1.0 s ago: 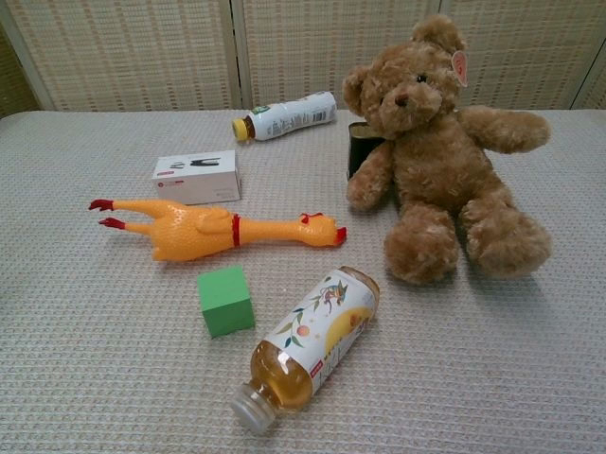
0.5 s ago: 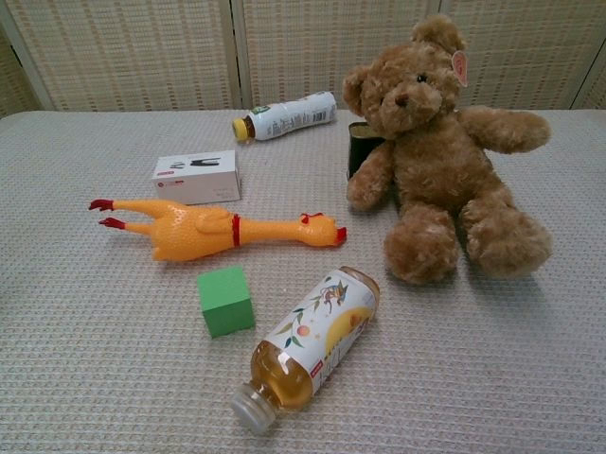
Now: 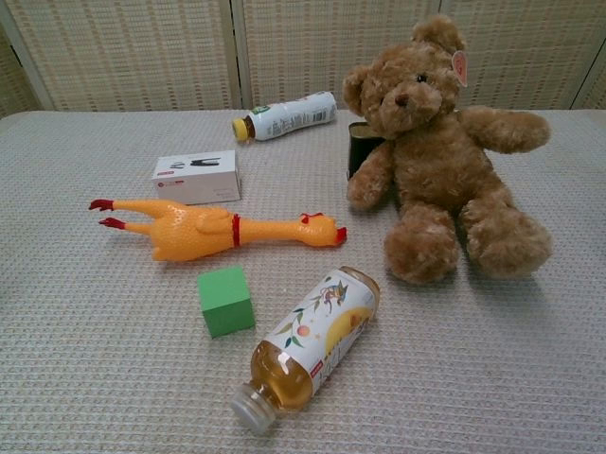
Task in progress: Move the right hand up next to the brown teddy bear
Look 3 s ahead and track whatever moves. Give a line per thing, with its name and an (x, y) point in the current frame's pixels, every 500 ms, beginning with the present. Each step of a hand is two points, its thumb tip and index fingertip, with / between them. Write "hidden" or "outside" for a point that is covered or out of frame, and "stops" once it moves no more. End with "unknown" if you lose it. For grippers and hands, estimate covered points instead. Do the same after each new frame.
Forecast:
right robot hand: outside (526, 156)/(508, 99) (512, 155)/(499, 110) (509, 148)/(503, 113) (516, 144)/(511, 112) (515, 148)/(512, 117) (513, 154)/(509, 123)

